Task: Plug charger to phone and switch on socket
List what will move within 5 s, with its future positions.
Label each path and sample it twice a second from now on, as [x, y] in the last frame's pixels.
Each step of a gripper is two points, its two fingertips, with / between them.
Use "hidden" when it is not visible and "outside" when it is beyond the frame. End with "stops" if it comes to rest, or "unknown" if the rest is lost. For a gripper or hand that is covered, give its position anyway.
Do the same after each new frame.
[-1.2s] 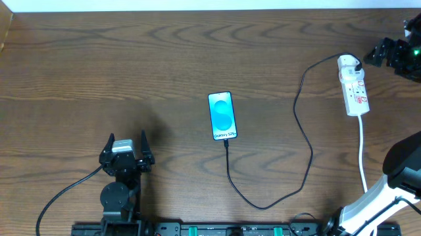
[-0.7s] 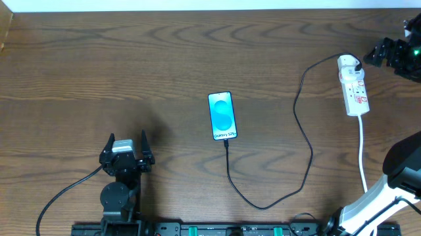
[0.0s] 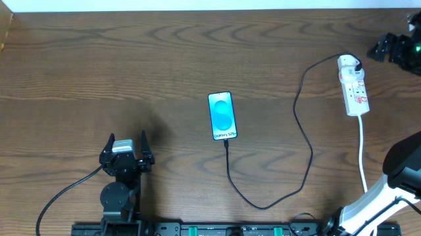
robot's right gripper: [370, 52]/[401, 62] [364, 37]/[399, 43] [364, 34]/[403, 36] [343, 65]/[382, 64] [328, 106]/[365, 107] [324, 123]/[361, 124] [319, 129]/[355, 129] [321, 131]/[358, 131] [315, 132]/[353, 130] stops

